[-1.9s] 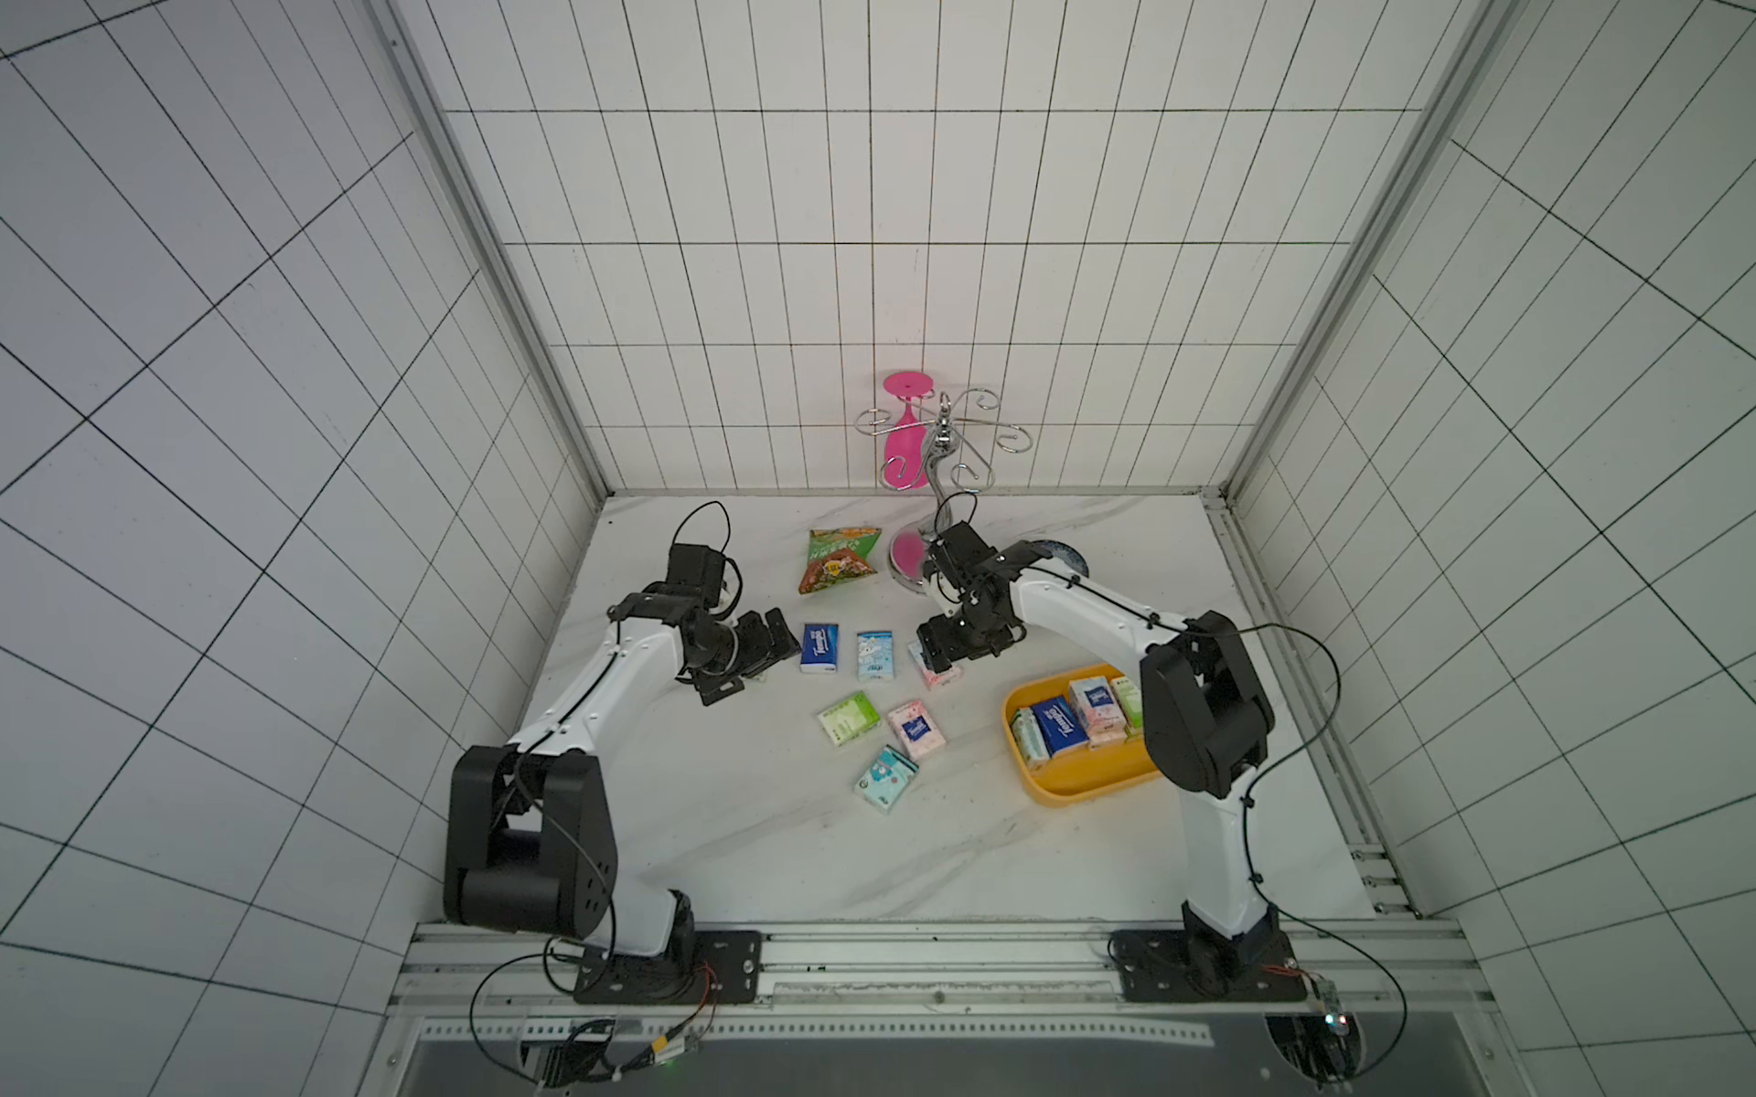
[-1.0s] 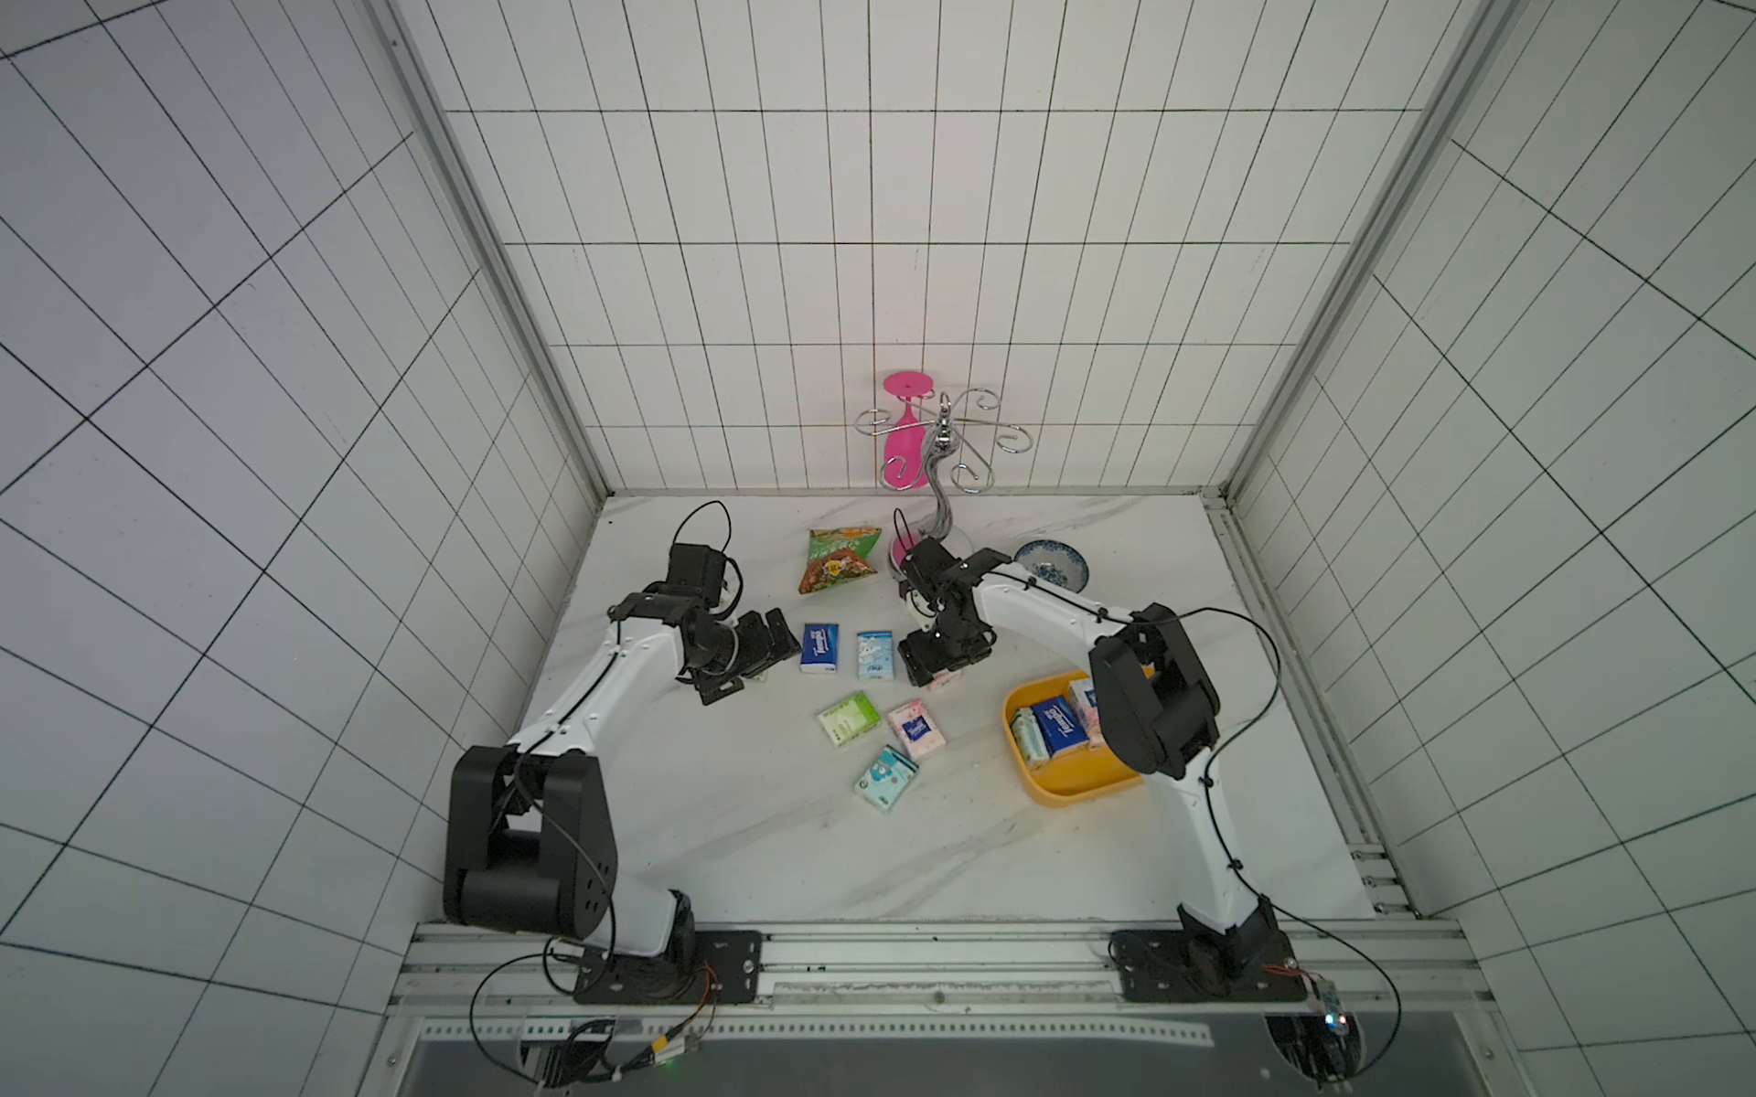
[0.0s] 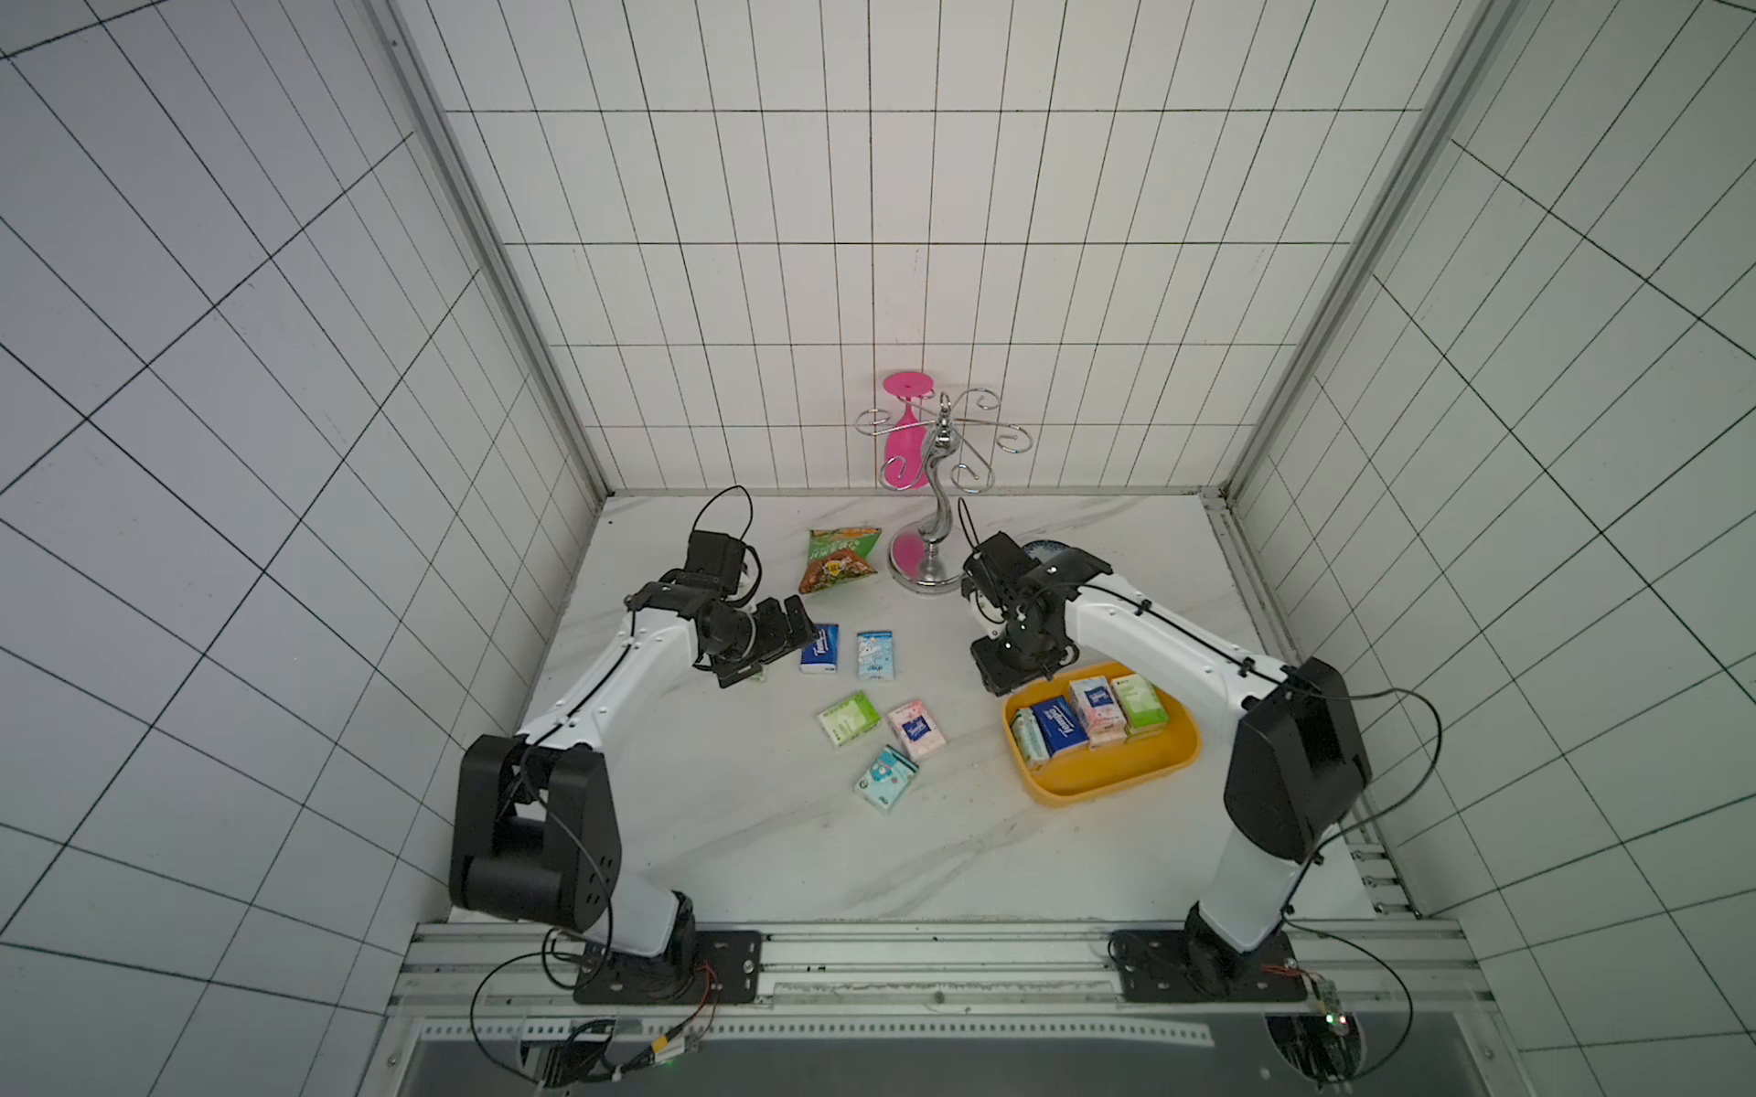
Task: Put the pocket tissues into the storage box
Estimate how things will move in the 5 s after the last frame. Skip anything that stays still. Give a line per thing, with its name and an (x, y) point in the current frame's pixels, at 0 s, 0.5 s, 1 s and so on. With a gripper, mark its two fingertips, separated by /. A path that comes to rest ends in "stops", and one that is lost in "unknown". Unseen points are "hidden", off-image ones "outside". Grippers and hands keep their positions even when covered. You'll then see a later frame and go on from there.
pink tissue pack: (999, 672) (1064, 723) (1062, 719) (1059, 715) (1059, 713) (1053, 705) (1036, 684) (1026, 675) stops
yellow storage box: (1097, 732) (1097, 732) (1097, 732) (1097, 732) (1097, 732) (1091, 724) (1071, 701) (1062, 691) stops
robot's left gripper: (761, 666)/(817, 635) (778, 664)/(835, 637) (777, 665)/(834, 638) (780, 660)/(836, 633) (784, 658)/(840, 632) (783, 660)/(839, 634) (775, 661)/(830, 633) (765, 671)/(818, 640) (747, 690)/(795, 650) (716, 699)/(761, 653) (709, 699)/(756, 653)
robot's right gripper: (991, 684)/(1018, 672) (1053, 735)/(1084, 724) (1045, 725)/(1080, 715) (1066, 712)/(1114, 705) (1179, 718)/(1214, 730) (1176, 743)/(1193, 752) (1148, 727)/(1154, 732) (1117, 706)/(1151, 725) (1005, 678)/(1052, 676) (914, 726)/(960, 696) (894, 740)/(936, 707)

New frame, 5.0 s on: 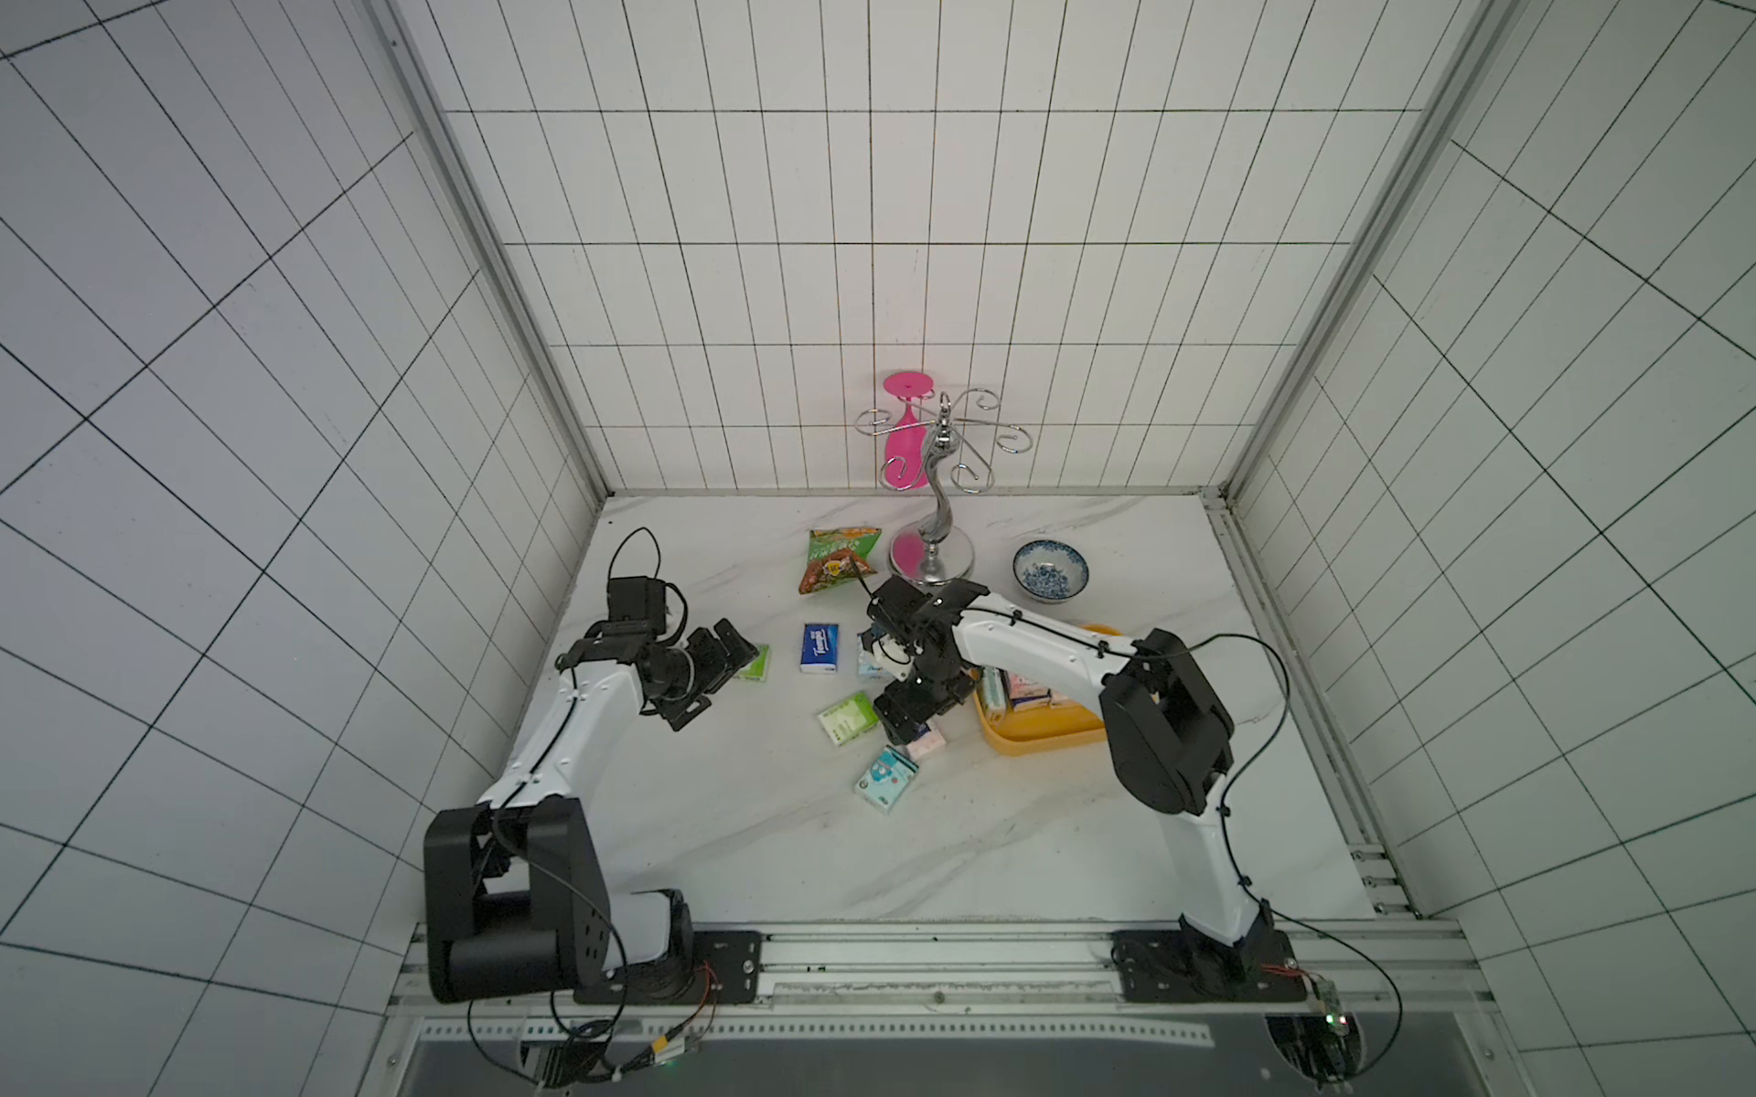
pink tissue pack: (919, 732) (925, 727) (937, 692) (1069, 662) (1103, 671) (1115, 676) (1119, 680) (1119, 683) (1114, 694) stops
robot's left gripper: (709, 700)/(756, 653) (708, 699)/(755, 653) (719, 693)/(768, 649) (771, 658)/(828, 631) (791, 662)/(851, 643) stops
robot's right gripper: (893, 741)/(935, 707) (905, 739)/(929, 720) (914, 686)/(938, 671) (1054, 661)/(1082, 656) (1096, 679)/(1126, 677) (1094, 674)/(1130, 671) (1099, 666)/(1151, 662) (1116, 689)/(1120, 689) (1112, 707)/(1115, 707) (1105, 705)/(1122, 706) (1054, 598)/(1078, 602)

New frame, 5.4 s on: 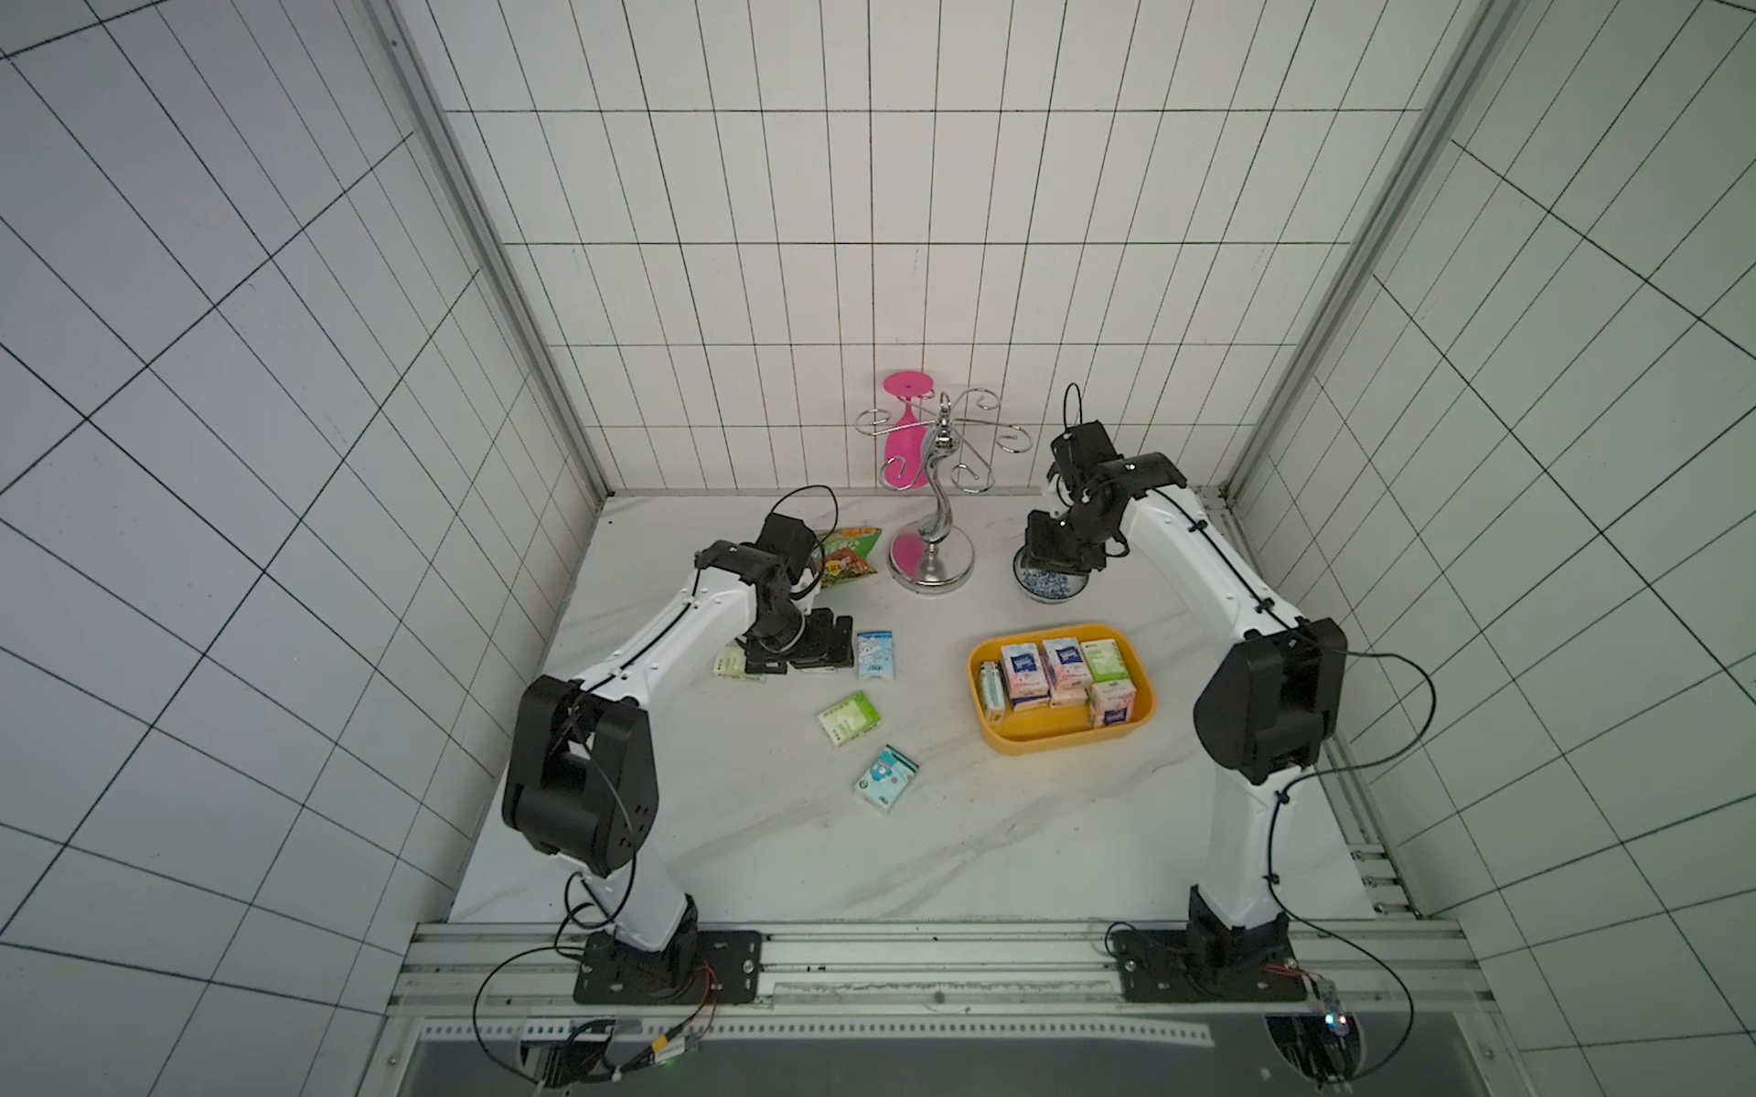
teal tissue pack: (886, 776) (886, 776) (886, 776) (887, 777) (895, 772) (919, 732) hidden hidden (1034, 710) stops
robot's left gripper: (789, 670)/(853, 665) (839, 733)/(904, 755) (857, 747)/(915, 773) (876, 759)/(925, 784) (885, 765)/(911, 778) (927, 690)/(959, 693) (1014, 656)/(1046, 657) (1023, 652)/(1055, 650) (1011, 669)/(1052, 663) (996, 673)/(1050, 666) (880, 638)/(936, 628)
robot's right gripper: (1024, 563)/(1047, 567) (1085, 652)/(1125, 660) (1101, 699)/(1151, 712) (1107, 698)/(1157, 713) (1115, 707)/(1167, 721) (1152, 693)/(1200, 716) (1158, 679)/(1203, 706) (1157, 677)/(1201, 705) (1156, 678)/(1199, 705) (1153, 681)/(1195, 707) (1102, 684)/(1146, 703)

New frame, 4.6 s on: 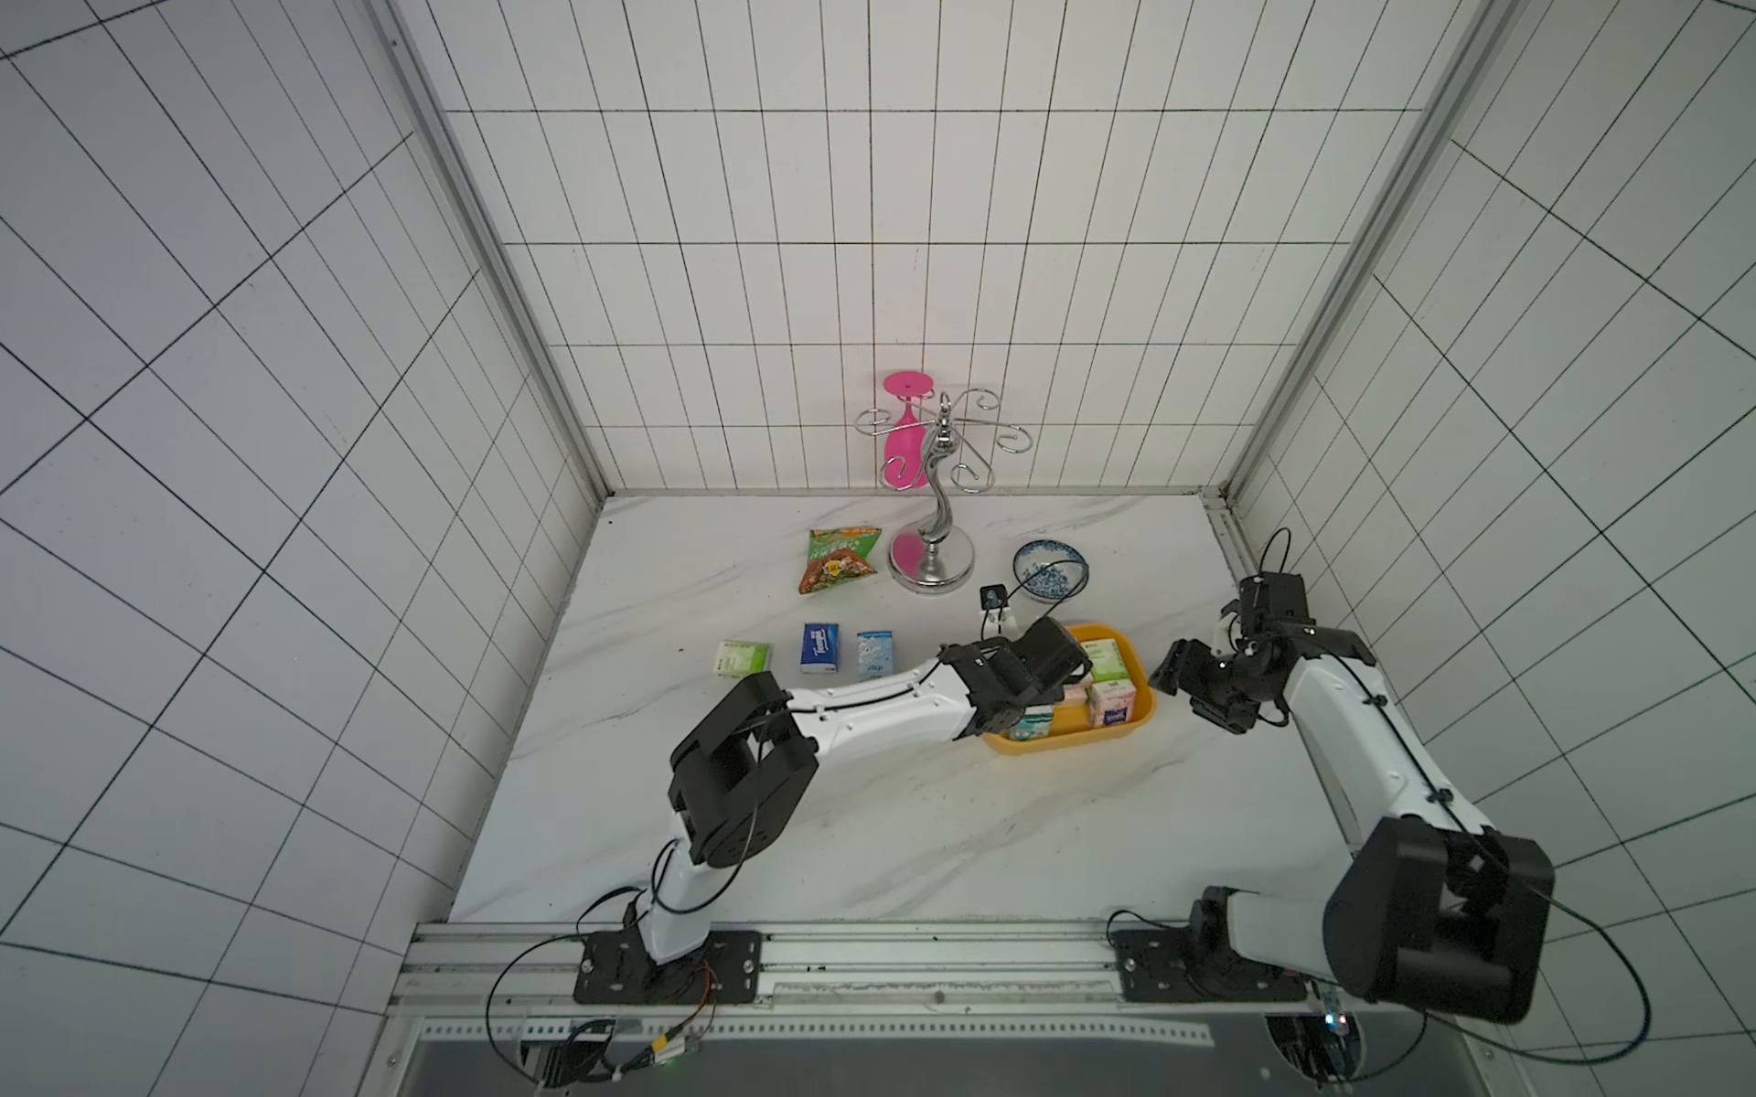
green tissue pack: hidden (848, 716) (849, 717) (853, 721) (871, 734) (888, 747) (894, 751) (895, 745) (908, 721) hidden (1081, 710)
robot's left gripper: (986, 671)/(1044, 664) (841, 648)/(896, 636) (802, 697)/(854, 689) (821, 709)/(872, 706) (837, 710)/(889, 712) (871, 741)/(925, 746) (875, 731)/(918, 740) (878, 739)/(907, 747) (911, 693)/(943, 696) (1033, 665)/(1067, 667) (1063, 672)/(1096, 672)
robot's right gripper: (1151, 681)/(1194, 708) (1093, 684)/(1138, 703) (1084, 686)/(1130, 705) (1082, 692)/(1128, 711) (1080, 694)/(1126, 711) (1082, 694)/(1128, 712) (1084, 694)/(1131, 711) (1111, 688)/(1158, 709) (1138, 683)/(1182, 709) (1158, 684)/(1200, 716) (1171, 679)/(1212, 713)

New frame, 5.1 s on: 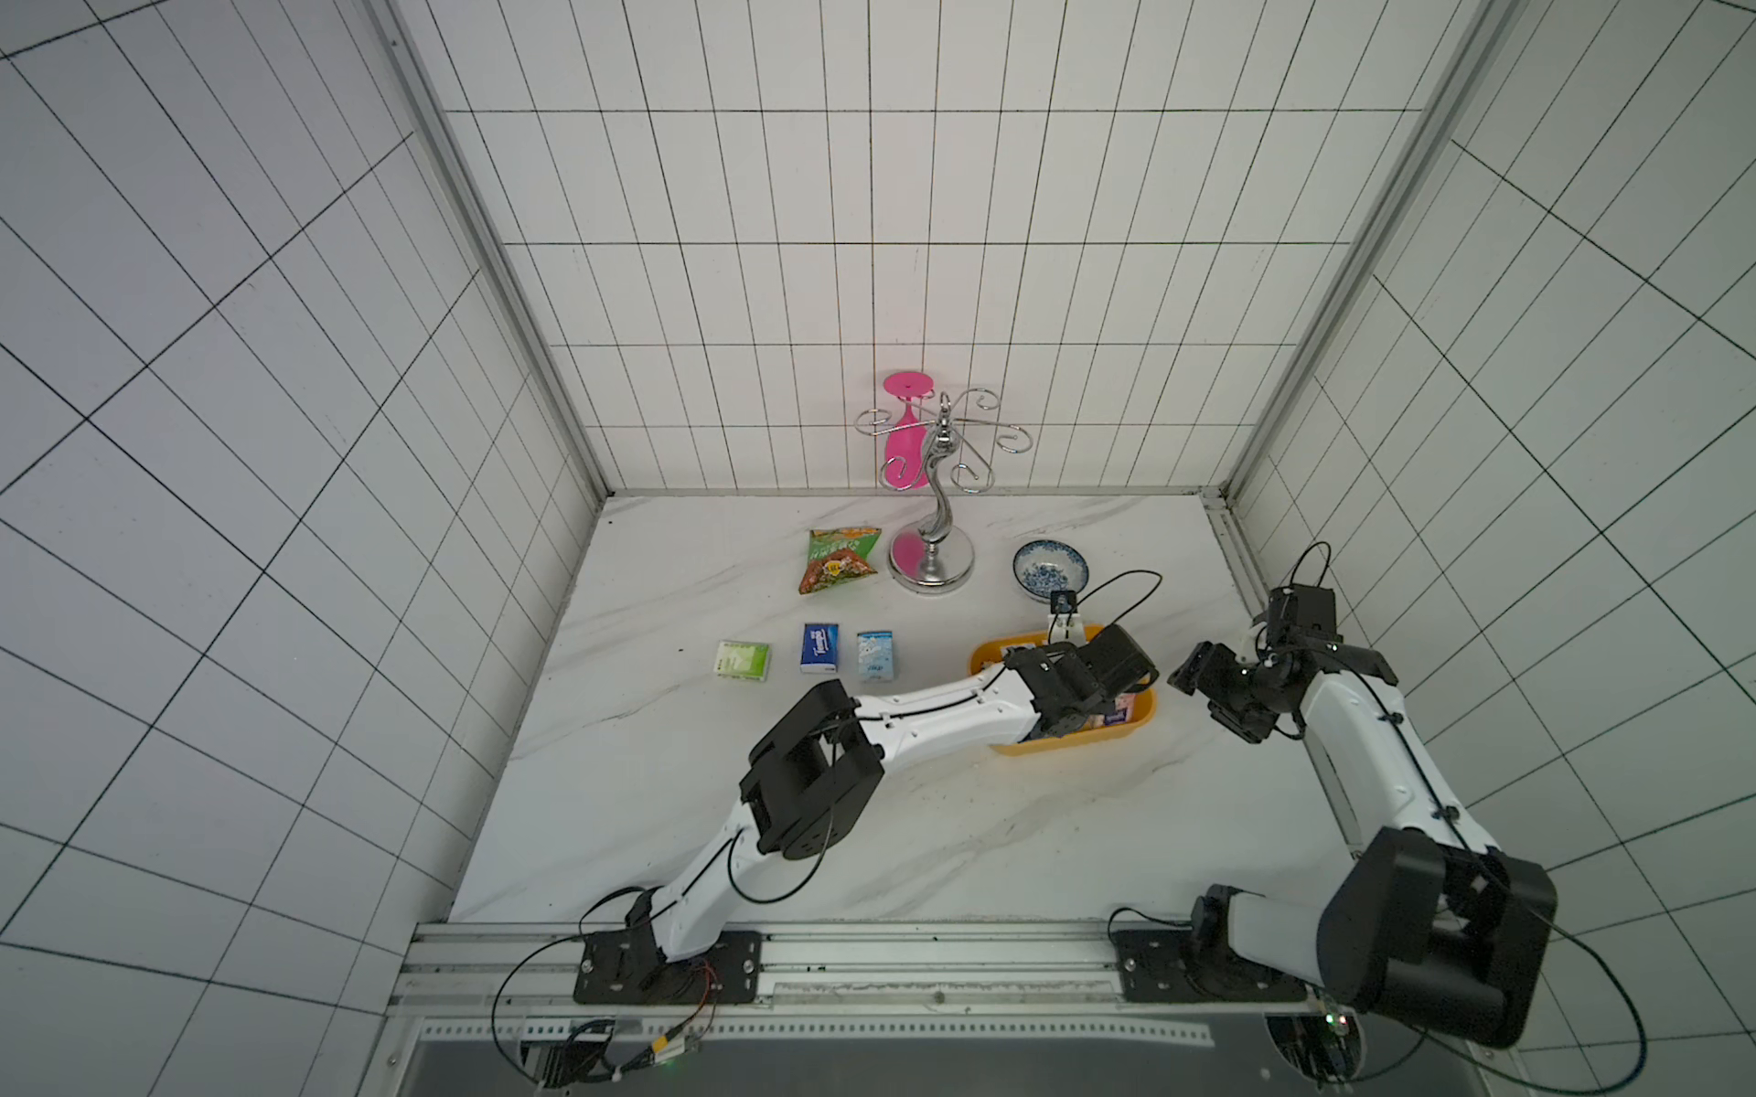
light blue tissue pack: (875, 653) (875, 653) hidden hidden (875, 653) (875, 657) (876, 659) (880, 654) (949, 665) (1014, 669) (1023, 677)
robot's left gripper: (1061, 675)/(1094, 675) (1046, 682)/(1102, 681) (946, 620)/(1008, 614) (805, 671)/(867, 662) (803, 673)/(861, 667) (844, 643)/(897, 638) (859, 661)/(902, 659) (866, 657)/(897, 656) (957, 653)/(993, 657) (997, 663)/(1032, 658) (1015, 673)/(1051, 669)
robot's right gripper: (1172, 679)/(1213, 713) (1167, 680)/(1206, 711) (1126, 689)/(1168, 716) (1139, 672)/(1183, 698) (1130, 681)/(1173, 706) (1128, 682)/(1172, 706) (1128, 685)/(1173, 708) (1135, 683)/(1182, 706) (1146, 675)/(1193, 700) stops

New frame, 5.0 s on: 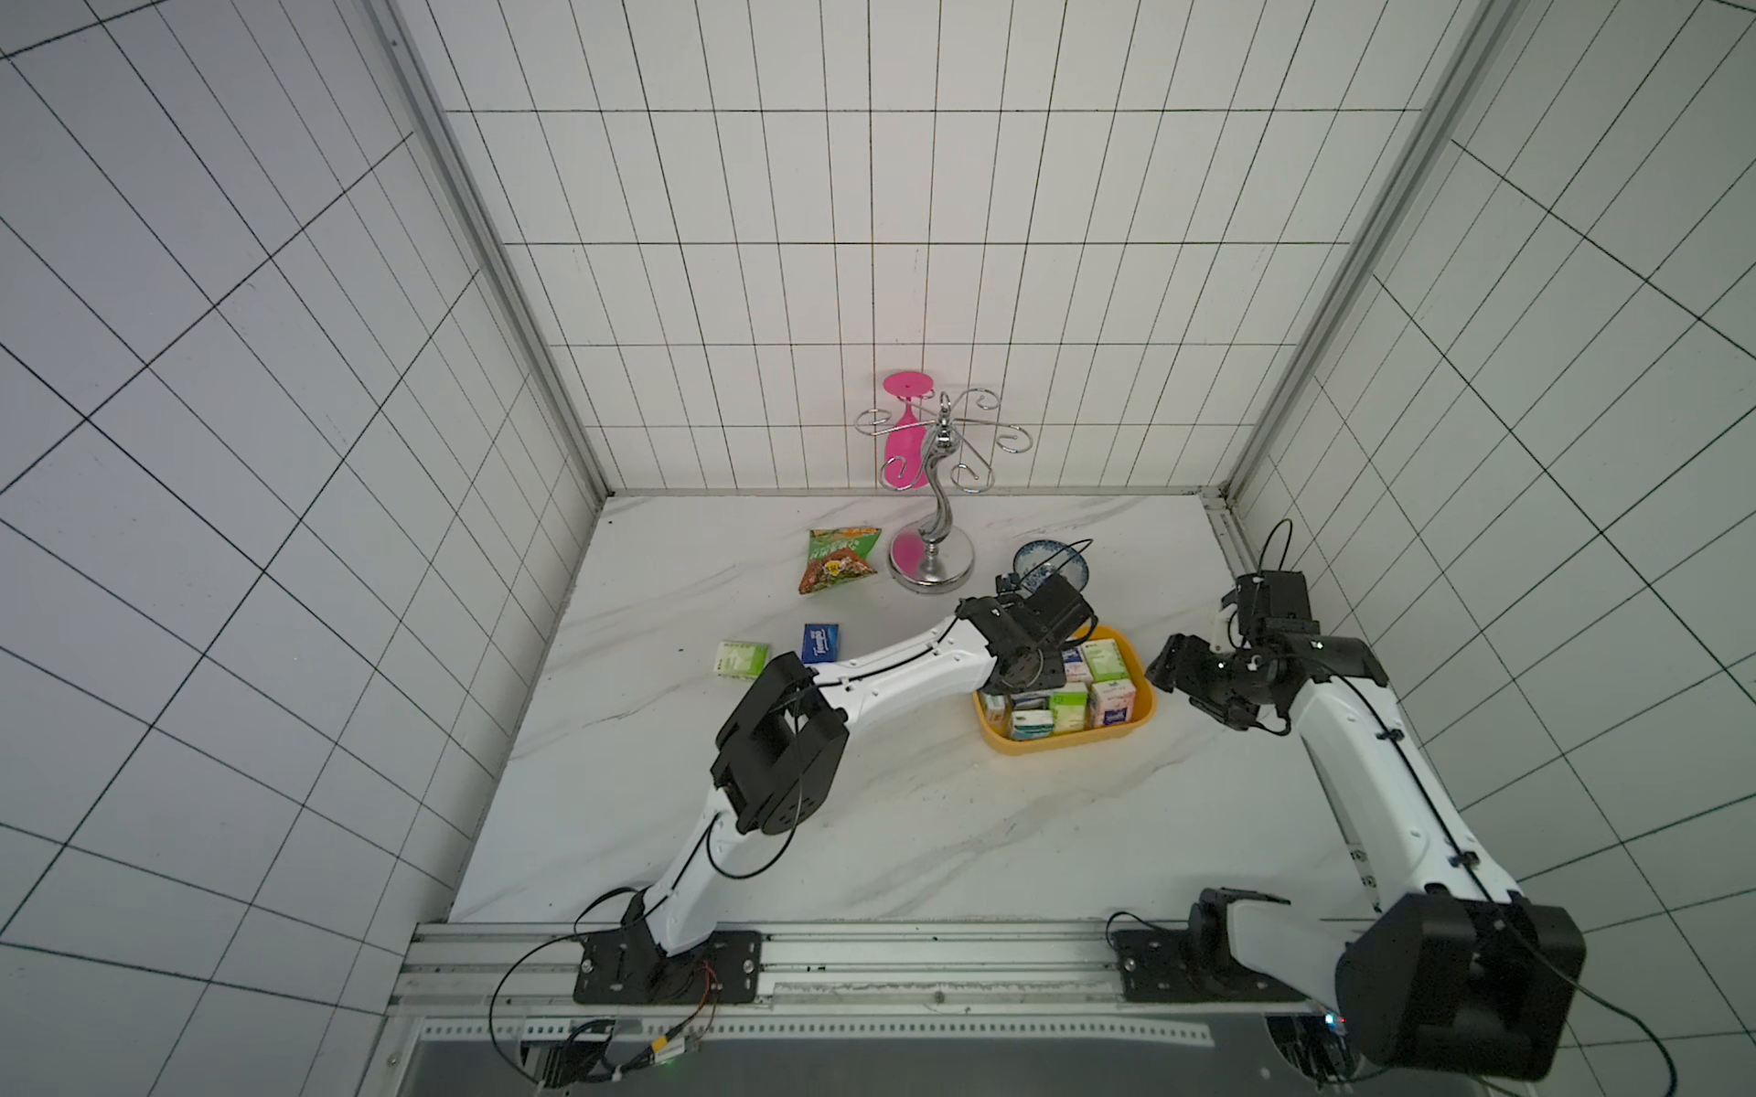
dark blue tissue pack: (818, 647) (818, 647) hidden (818, 647) (818, 648) (818, 650) (822, 652) (876, 646) (953, 652) (1015, 658) (1064, 658)
robot's left gripper: (1014, 674)/(1050, 669) (1000, 679)/(1053, 672) (936, 616)/(1006, 601) (780, 637)/(841, 624) (785, 637)/(840, 633) (803, 638)/(846, 637) (809, 641)/(840, 640) (855, 636)/(889, 637) (947, 626)/(982, 622) (991, 656)/(1022, 646) (1047, 638)/(1081, 628)
robot's right gripper: (1148, 673)/(1195, 699) (1148, 673)/(1195, 700) (1136, 676)/(1182, 700) (1107, 679)/(1154, 702) (1099, 682)/(1145, 705) (1096, 679)/(1141, 701) (1124, 667)/(1170, 692) (1146, 671)/(1191, 700) stops

